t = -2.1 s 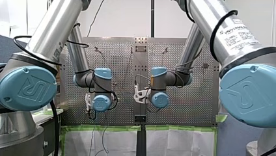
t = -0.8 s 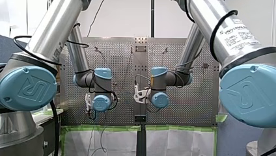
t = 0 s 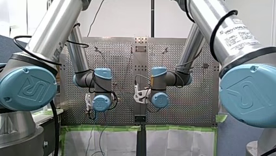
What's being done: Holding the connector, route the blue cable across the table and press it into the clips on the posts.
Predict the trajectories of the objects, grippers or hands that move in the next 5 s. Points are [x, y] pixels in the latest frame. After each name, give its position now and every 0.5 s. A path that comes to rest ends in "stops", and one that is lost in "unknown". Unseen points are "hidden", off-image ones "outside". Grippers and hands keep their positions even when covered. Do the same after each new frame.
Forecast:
blue cable with connector: [107, 121] [107, 121] [107, 121] [107, 121] [107, 121] [107, 122] [106, 122] [106, 123] [105, 118] [104, 111] [103, 105]
robot's left gripper: [112, 94] [112, 94] [112, 94] [112, 94] [112, 94] [112, 94] [111, 98] [111, 100] [115, 94] [110, 83] [102, 75]
robot's right gripper: [147, 93] [147, 93] [147, 93] [147, 93] [147, 93] [146, 105] [146, 107] [146, 107] [143, 99] [138, 82] [132, 62]

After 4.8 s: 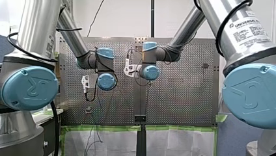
blue cable with connector: [104, 106] [103, 102] [101, 99] [100, 95] [98, 93] [96, 92] [95, 92] [94, 92] stops
robot's left gripper: [105, 78] [99, 70] [94, 56] [89, 51] [88, 50] [87, 47] [87, 49] [86, 48] [87, 49] stops
robot's right gripper: [135, 70] [129, 60] [125, 61] [122, 59] [118, 56] [117, 50] [116, 47] [116, 52] [118, 51] [120, 54] [121, 57]

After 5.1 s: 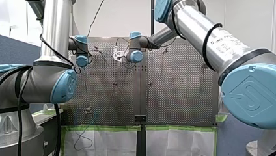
blue cable with connector: [94, 94] [94, 96] [97, 98] [100, 101] [102, 103] [101, 103] [97, 102] [96, 102] [97, 103] stops
robot's left gripper: [87, 52] [87, 57] [88, 59] [92, 59] [92, 61] [89, 58] [84, 59] [81, 59] [84, 65] [92, 63] [99, 61]
robot's right gripper: [121, 59] [123, 69] [127, 74] [130, 75] [130, 75] [130, 75] [130, 75] [131, 75] [131, 75] [133, 75] [134, 75]

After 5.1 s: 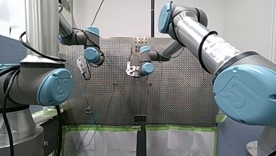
robot's left gripper: [100, 59] [105, 58] [112, 56] [113, 58] [109, 57] [108, 57] [107, 57] [107, 57] [107, 57] [104, 63] [103, 69]

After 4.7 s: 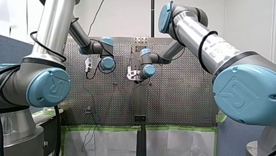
blue cable with connector: [99, 100] [98, 97] [97, 92] [97, 91] [97, 91] [97, 91] [97, 90] stops
robot's left gripper: [103, 65] [104, 75] [103, 88] [107, 86] [107, 87] [105, 88] [106, 84] [107, 82] [106, 83] [106, 86] [105, 86]
robot's right gripper: [135, 81] [133, 81] [132, 83] [133, 82] [136, 81] [136, 81] [136, 81] [137, 80] [137, 79] [140, 79] [142, 78]

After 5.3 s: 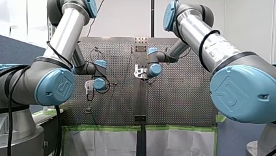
robot's left gripper: [105, 85] [103, 86] [106, 87] [109, 83] [118, 83] [123, 83] [122, 83] [122, 87] [123, 86] [123, 84] [124, 74]
robot's right gripper: [142, 78] [141, 78] [138, 78] [137, 81] [137, 81] [138, 82] [139, 82] [139, 82] [139, 82] [140, 81] [140, 71]

